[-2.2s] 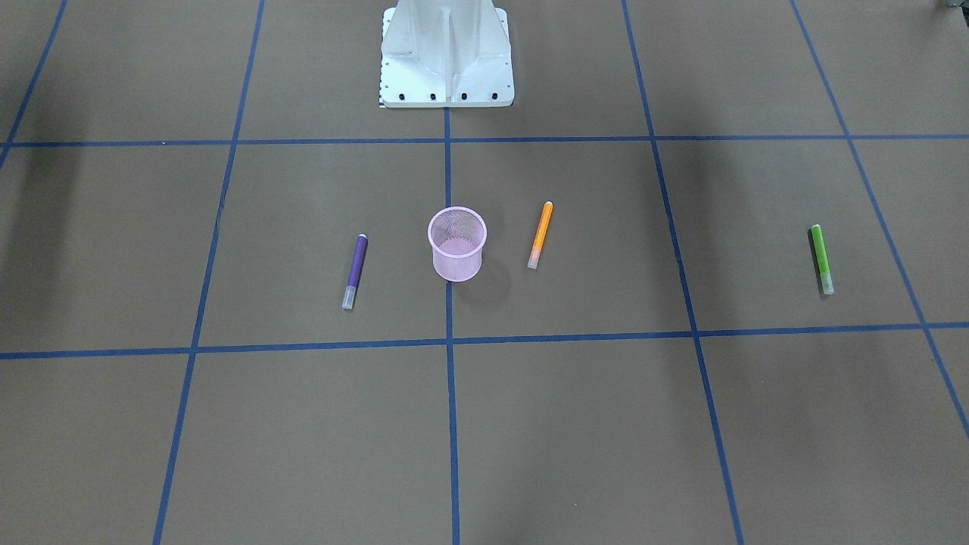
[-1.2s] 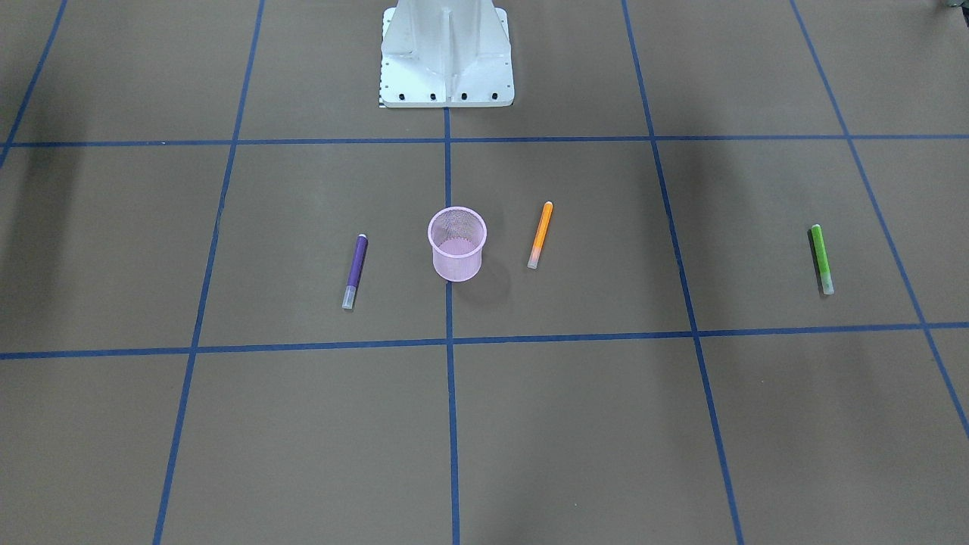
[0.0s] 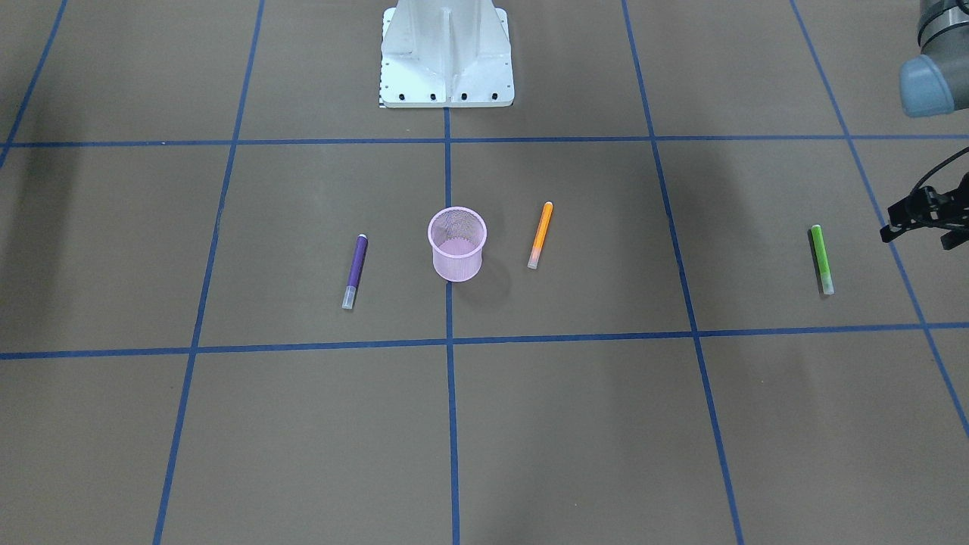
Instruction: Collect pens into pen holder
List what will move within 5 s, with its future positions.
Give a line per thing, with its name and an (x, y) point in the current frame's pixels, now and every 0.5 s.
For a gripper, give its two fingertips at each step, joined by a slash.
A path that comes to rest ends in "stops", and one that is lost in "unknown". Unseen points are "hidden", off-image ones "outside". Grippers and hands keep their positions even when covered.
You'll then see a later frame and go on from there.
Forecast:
green pen: (822, 259) (822, 259) (822, 259) (822, 259) (822, 259) (821, 259) (821, 259) (814, 254) (805, 248) (795, 242) (763, 247)
robot's left gripper: (937, 246)/(881, 238) (901, 267)/(845, 263) (887, 278)/(835, 274) (885, 281)/(834, 277) (860, 279)/(810, 275) (838, 277)/(800, 273) (825, 276)/(806, 274) (818, 273)/(808, 272) (809, 268)/(800, 267) (799, 259)/(789, 256) (771, 268)/(760, 265)

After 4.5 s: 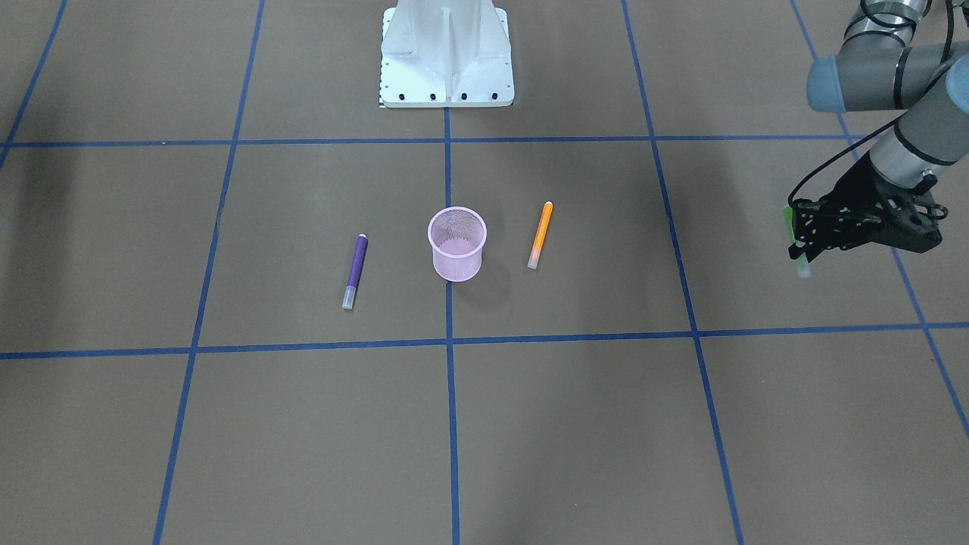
green pen: (796, 242) (764, 247) (732, 252) (701, 257) (673, 263) (648, 263) (623, 263) (602, 263) (598, 262) (564, 253) (506, 238)
robot's left gripper: (800, 259)/(790, 256) (772, 267)/(761, 265) (736, 276)/(724, 273) (703, 279)/(691, 276) (679, 284)/(667, 280) (633, 283)/(621, 279) (611, 280)/(599, 276) (609, 279)/(597, 276) (605, 278)/(593, 274) (589, 276)/(577, 272) (512, 258)/(500, 254)

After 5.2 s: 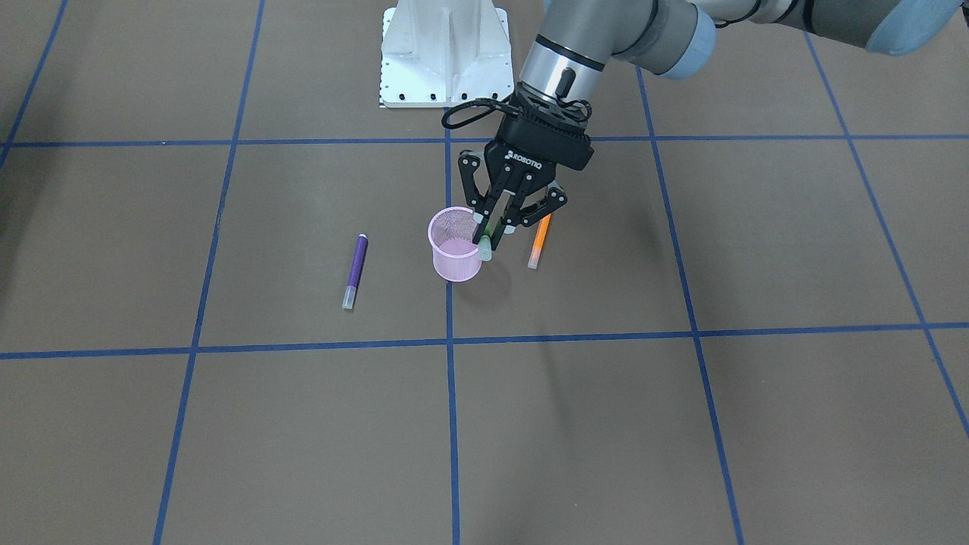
green pen: (488, 233) (480, 235) (472, 237) (465, 239) (460, 240) stops
yellow pen: hidden hidden hidden hidden hidden hidden hidden hidden (52, 272) (108, 267) (164, 262)
robot's left gripper: (489, 248)/(477, 243) (437, 240)/(426, 235) (449, 250)/(438, 245) (463, 254)/(453, 249) (461, 256)/(451, 252) (480, 252)/(434, 231) (503, 248)/(450, 224) (576, 241)/(521, 222) (600, 244)/(546, 226) (574, 253)/(526, 233) (567, 256)/(523, 238)
robot's right gripper: outside outside outside outside outside outside outside outside (60, 280)/(49, 286) (150, 276)/(140, 282) (205, 268)/(195, 274)

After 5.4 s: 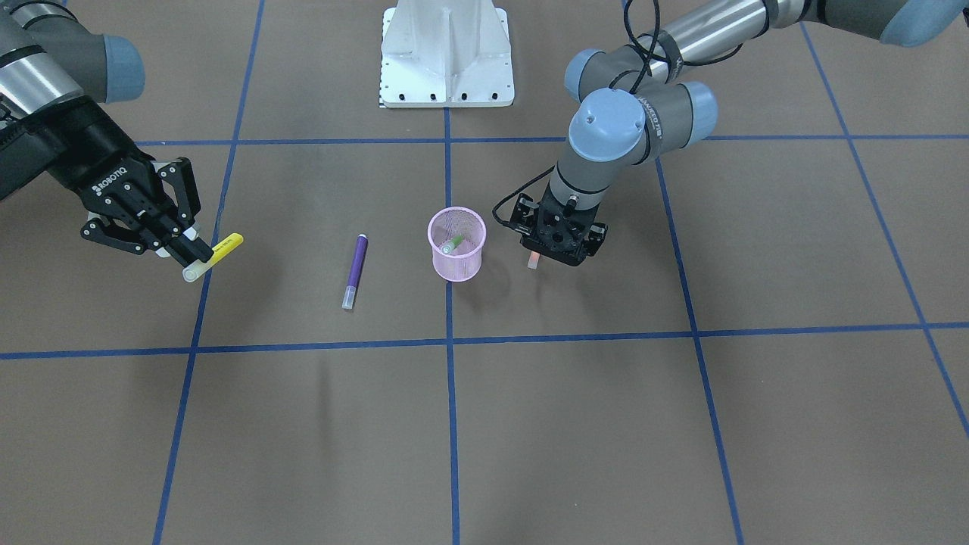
orange pen: (541, 235) (541, 235) (540, 235) (540, 235) (539, 235) (545, 239) (552, 243) (570, 250) (592, 259) (607, 265) (607, 266)
yellow pen: (213, 257) (237, 250) (257, 244) (258, 244) (259, 244) (270, 240) (283, 236) (335, 234) (400, 234) (447, 234) (452, 237)
robot's left gripper: (564, 255)/(524, 239) (557, 251)/(523, 237) (550, 247)/(521, 235) (542, 244)/(520, 235) (542, 246)/(523, 238) (538, 244)/(530, 241) (548, 251)/(539, 247) (586, 268)/(576, 264) (605, 275)/(595, 270) stops
robot's right gripper: (228, 257)/(219, 264) (253, 251)/(244, 257) (262, 248)/(253, 255) (263, 247)/(253, 254) (262, 247)/(253, 254) (262, 248)/(253, 255) (278, 241)/(269, 248) (362, 226)/(353, 234) (441, 215)/(431, 221) (454, 233)/(446, 239) (458, 236)/(449, 241)

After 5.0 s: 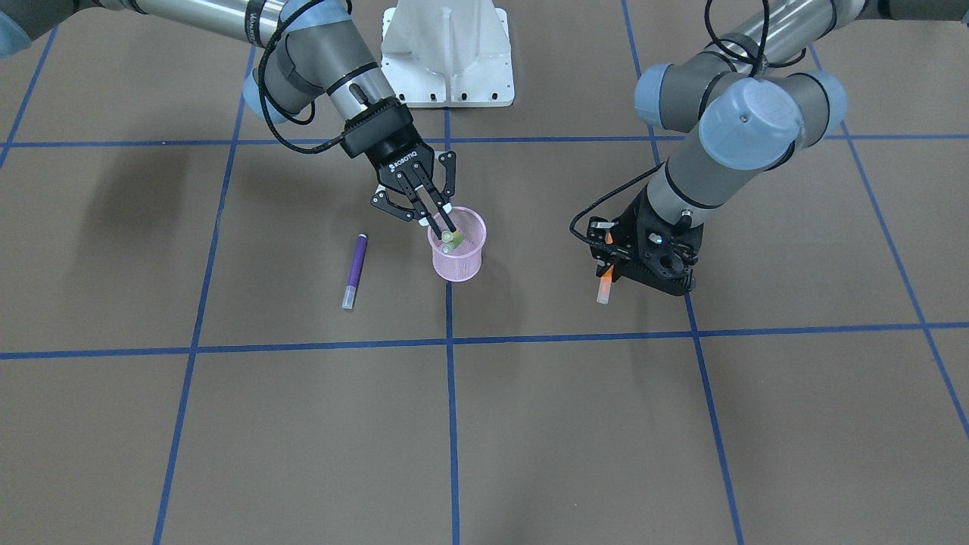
orange pen: (607, 266) (606, 266) (603, 261) (594, 246) (562, 238) (522, 233) (483, 229) (479, 232) (475, 235) (471, 238) (469, 242)
robot's left gripper: (609, 276)/(599, 272) (609, 277)/(599, 273) (607, 276)/(597, 272) (599, 261)/(588, 257) (576, 242)/(563, 238) (504, 240)/(492, 236) (489, 240)/(477, 236) (486, 249)/(474, 245) (478, 243)/(467, 239) (475, 246)/(464, 243) (475, 252)/(464, 249)
robot's right gripper: (458, 236)/(450, 241) (488, 224)/(455, 244) (501, 202)/(449, 237) (456, 226)/(403, 259) (366, 262)/(310, 275) (336, 271)/(281, 268) (334, 278)/(280, 270) (356, 289)/(303, 280) (368, 300)/(316, 290) (374, 300)/(323, 291) (377, 298)/(326, 289)

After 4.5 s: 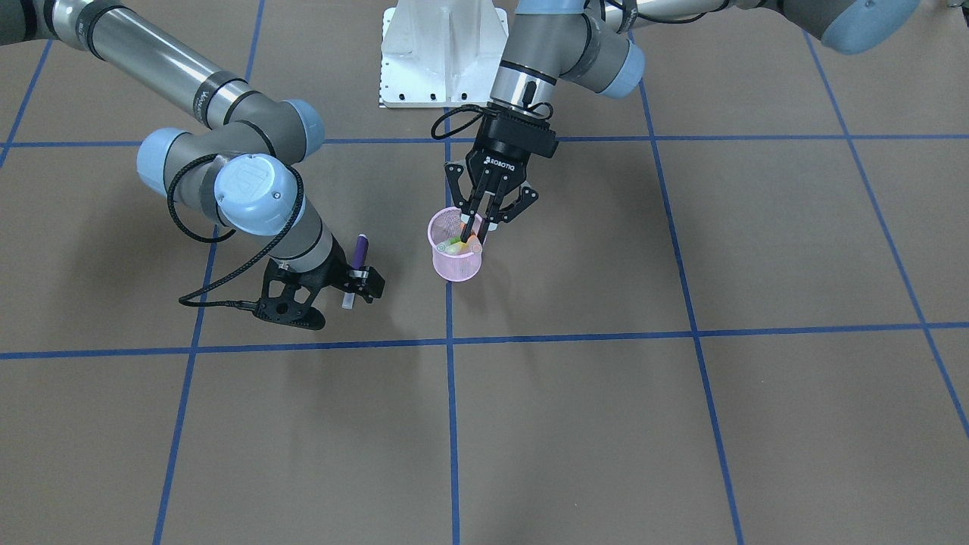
purple pen: (354, 271) (354, 271) (354, 271) (354, 271) (354, 271) (357, 271) (360, 271) (363, 266) (366, 260) (370, 254) (398, 236)
robot's left gripper: (475, 245)/(464, 242) (475, 252)/(464, 249) (478, 252)/(456, 245) (494, 246)/(439, 229) (490, 240)/(435, 221) (487, 239)/(435, 221) (480, 233)/(435, 216) (478, 231)/(437, 214) (526, 236)/(485, 219) (646, 255)/(606, 240) (710, 269)/(670, 255)
robot's right gripper: (374, 300)/(323, 291) (377, 298)/(326, 289) (376, 297)/(329, 289) (370, 299)/(336, 293) (369, 300)/(338, 294) (373, 298)/(345, 293) (370, 297)/(350, 294) (369, 293)/(360, 291) (364, 292)/(355, 291) (375, 279)/(366, 279) (405, 255)/(394, 257)

